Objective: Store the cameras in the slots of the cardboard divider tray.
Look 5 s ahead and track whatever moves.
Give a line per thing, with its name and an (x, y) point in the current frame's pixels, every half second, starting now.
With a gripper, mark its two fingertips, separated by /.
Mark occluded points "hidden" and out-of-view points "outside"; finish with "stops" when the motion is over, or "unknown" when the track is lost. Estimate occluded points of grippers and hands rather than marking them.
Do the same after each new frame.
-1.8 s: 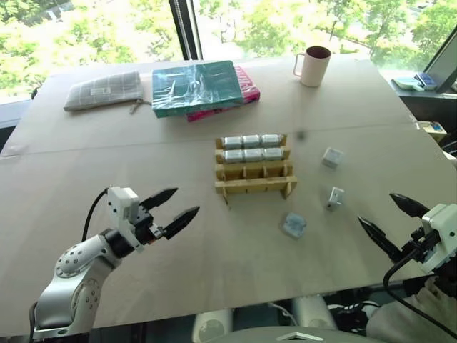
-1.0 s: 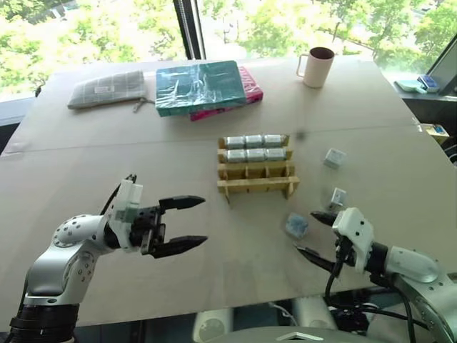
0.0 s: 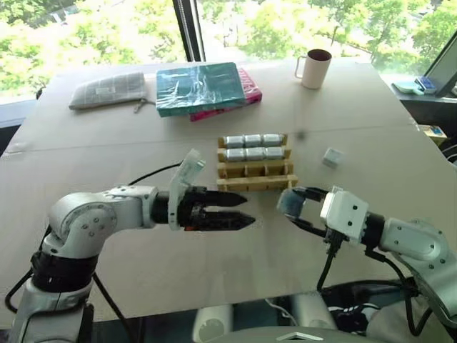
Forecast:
small silver camera: (291, 203) (281, 191) (263, 182) (246, 172) (235, 167) (233, 170) (235, 171) (237, 170) (235, 171) (233, 171) (231, 171)
small silver camera: (337, 199) hidden hidden hidden (337, 199) (333, 197) (334, 197) (338, 197) (298, 173) (269, 161) (258, 164)
left gripper: (248, 200)/(256, 219) (271, 193)/(278, 200) (257, 181)/(260, 189) (243, 170)/(242, 178) (235, 164)/(232, 173) (230, 153)/(228, 170) (225, 164)/(224, 195) (221, 181)/(221, 222) (208, 196)/(218, 239) (196, 198)/(215, 235) (185, 190)/(208, 215)
right gripper: (291, 189)/(285, 215) (281, 178)/(273, 204) (301, 180)/(288, 210) (321, 182)/(303, 216) (336, 184)/(313, 222) (344, 181)/(317, 215) (345, 188)/(320, 205) (341, 193)/(326, 197) (300, 167)/(291, 177) (270, 155)/(265, 168) (259, 158)/(255, 171)

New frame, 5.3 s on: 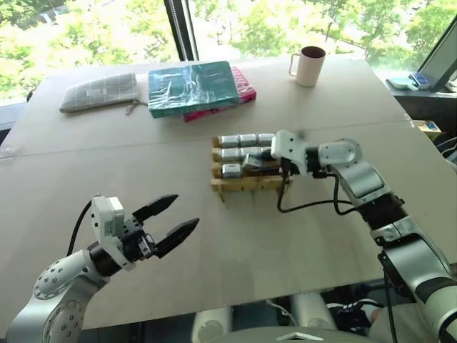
small silver camera: (253, 163) (256, 170) (254, 172) (252, 172) (252, 172) (253, 172) (255, 172) (256, 172) stops
small silver camera: hidden hidden hidden (327, 155) (327, 155) (324, 154) (313, 153) (277, 153) (270, 157) (266, 161) (267, 160)
left gripper: (179, 195)/(199, 218) (185, 198)/(206, 223) (187, 193)/(207, 219) (201, 182)/(217, 212) (201, 197)/(218, 234) (201, 195)/(221, 234) (221, 174)/(241, 196) (253, 152)/(264, 158) (255, 153)/(269, 158) (263, 152)/(278, 154) (267, 152)/(281, 153)
right gripper: (254, 156)/(251, 169) (256, 162)/(255, 177) (277, 141)/(272, 171) (336, 143)/(314, 151) (339, 145)/(318, 161) (329, 145)/(316, 161) (314, 140)/(305, 162) (275, 136)/(267, 164) (268, 141)/(261, 169) (260, 146)/(255, 174) (261, 145)/(256, 172)

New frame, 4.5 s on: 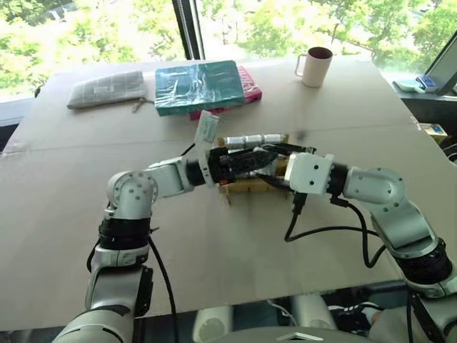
small silver camera: (266, 161) (267, 160) (269, 154) (269, 147) (266, 143) (257, 152) (269, 154) (280, 160) (279, 164) stops
left gripper: (263, 152)/(278, 154) (267, 152)/(281, 153) (271, 154)/(284, 156) (271, 148)/(281, 149) (268, 145)/(276, 147) (256, 151)/(264, 160) (267, 150)/(275, 163) (279, 155)/(284, 168) (279, 155)/(283, 168) (277, 135)/(285, 151) (266, 101)/(279, 119)
right gripper: (260, 146)/(255, 174) (261, 145)/(256, 172) (266, 141)/(261, 169) (276, 132)/(265, 169) (296, 132)/(279, 175) (344, 164)/(320, 199) (350, 182)/(321, 216) (353, 163)/(320, 199) (349, 162)/(315, 197) (346, 163)/(314, 198) (348, 162)/(318, 196)

